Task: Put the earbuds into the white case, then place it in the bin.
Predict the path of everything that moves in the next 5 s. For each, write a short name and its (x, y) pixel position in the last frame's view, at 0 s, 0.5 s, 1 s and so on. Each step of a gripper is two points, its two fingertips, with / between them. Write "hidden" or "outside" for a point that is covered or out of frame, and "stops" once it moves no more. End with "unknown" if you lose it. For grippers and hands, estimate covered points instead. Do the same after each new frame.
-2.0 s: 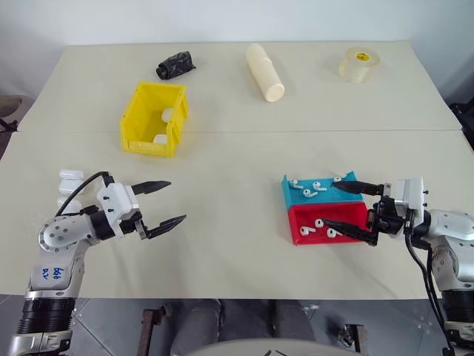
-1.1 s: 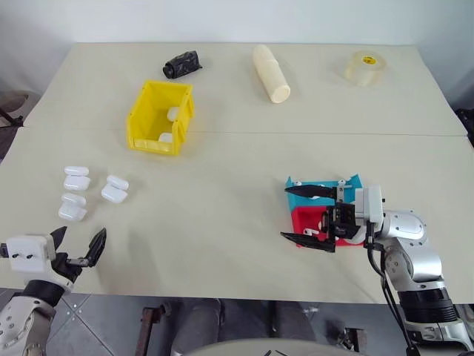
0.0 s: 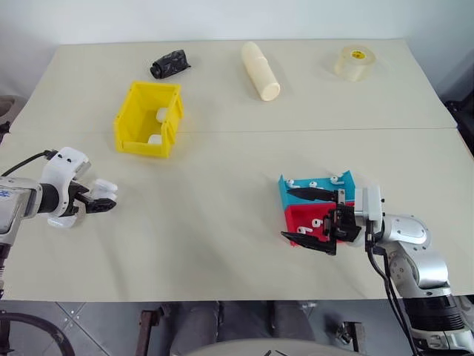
white earbud case: (104, 191) (103, 191) (103, 192) (103, 193) (124, 194) (121, 195) (123, 194) (121, 194) (117, 197) stops
left gripper: (96, 190)/(116, 204) (102, 188)/(119, 200) (99, 193)/(116, 205) (96, 198)/(113, 209) (122, 205)/(135, 219) (124, 205)/(138, 225) (36, 237)/(67, 254) (24, 226)/(56, 240) (47, 217)/(75, 229) (46, 217)/(73, 228) (49, 213)/(74, 225)
right gripper: (286, 191)/(281, 233) (287, 192)/(281, 234) (286, 192)/(280, 234) (286, 192)/(279, 234) (286, 192)/(278, 233) (284, 194)/(276, 234) (280, 197)/(274, 238) (276, 194)/(272, 236) (270, 194)/(267, 237) (271, 191)/(267, 234) (271, 190)/(266, 232)

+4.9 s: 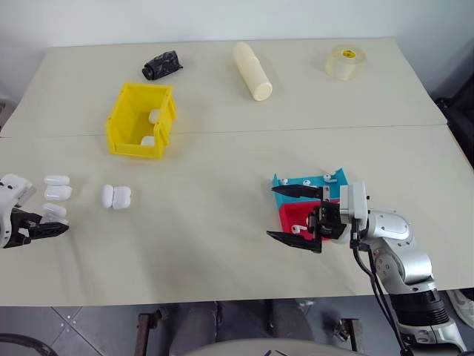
white earbud case: (54, 217) (78, 204) (215, 210) (263, 210) (254, 215) (256, 216) (256, 216) (255, 216) (251, 213) (245, 206) (245, 199)
white earbud case: (117, 197) (121, 195) (125, 193) (124, 194) (126, 193) (126, 193) (126, 193) (125, 193) stops
white earbud: hidden hidden (353, 231) (351, 230) (353, 231) (353, 231) (354, 231) (353, 230) (328, 216) (283, 186) (257, 181)
left gripper: (44, 217)/(69, 227) (67, 198)/(95, 217) (206, 199)/(227, 229) (256, 196)/(274, 229) (250, 198)/(264, 235) (252, 199)/(267, 236) (252, 199)/(267, 237) (251, 199)/(266, 237) (246, 197)/(261, 234) (240, 192)/(256, 228) (240, 185)/(257, 222)
right gripper: (270, 189)/(266, 232) (273, 191)/(268, 234) (350, 214)/(333, 252) (393, 220)/(373, 256) (352, 207)/(351, 246) (353, 214)/(354, 240) (353, 219)/(354, 237) (352, 224)/(353, 234) (326, 210)/(324, 221) (281, 179)/(276, 190) (256, 174)/(250, 186)

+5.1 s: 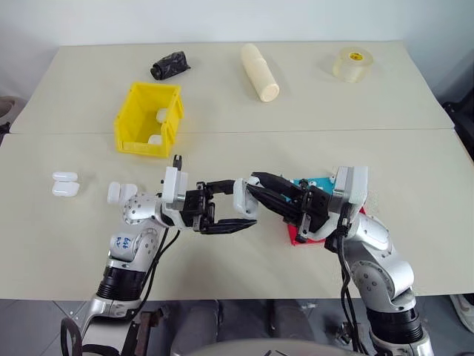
white earbud: (253, 182) (252, 183) (252, 191) (241, 193) (241, 193) (247, 193) (254, 194) (256, 193) (256, 193) (255, 193) (255, 186)
white earbud: (335, 179) (332, 179) (332, 179) (334, 180) (332, 179) (337, 180) (338, 180) (336, 180) (335, 179) (334, 179) (317, 170)
left gripper: (240, 184)/(257, 221) (241, 185)/(258, 222) (240, 186)/(257, 222) (232, 189)/(249, 222) (232, 190)/(251, 220) (238, 190)/(258, 220) (245, 191)/(264, 220) (247, 190)/(267, 220) (247, 190)/(267, 220) (245, 190)/(265, 220) (245, 184)/(265, 214)
right gripper: (252, 174)/(247, 186) (250, 175)/(244, 187) (258, 168)/(247, 194) (303, 182)/(283, 219) (375, 179)/(356, 215) (350, 161)/(343, 195) (331, 163)/(331, 194) (334, 166)/(337, 192) (333, 170)/(334, 188) (331, 174)/(332, 184) (316, 165)/(314, 175)

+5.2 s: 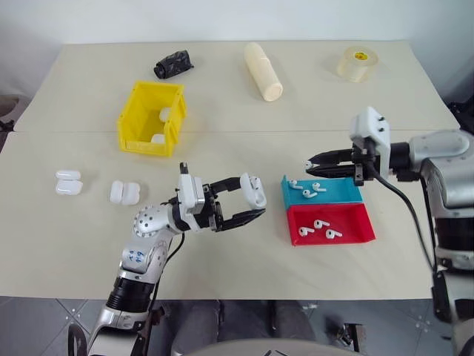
white earbud case: (253, 191) (257, 172) (259, 169) (260, 169) (261, 186) (263, 206) (265, 205) (228, 196) (175, 167) (139, 129) (152, 130)
white earbud: (256, 182) (260, 164) (263, 160) (264, 161) hidden hidden hidden hidden hidden hidden hidden
white earbud: (310, 165) (285, 156) (272, 164) (271, 173) hidden hidden hidden hidden hidden hidden hidden
left gripper: (245, 180)/(265, 211) (249, 164)/(270, 192) (251, 162)/(273, 188) (252, 162)/(272, 190) (257, 175)/(270, 205) (263, 191)/(268, 222) (265, 190)/(268, 220) (224, 185)/(235, 210) (165, 163)/(188, 177) (127, 131)/(154, 133) (133, 121)/(163, 125)
right gripper: (308, 160)/(305, 171) (283, 150)/(277, 161) (272, 158)/(266, 170) (271, 166)/(265, 179) (280, 175)/(276, 185) (290, 184)/(288, 192) (265, 206)/(264, 209) (287, 190)/(281, 212) (305, 176)/(293, 213) (304, 174)/(288, 213) (301, 171)/(284, 211)

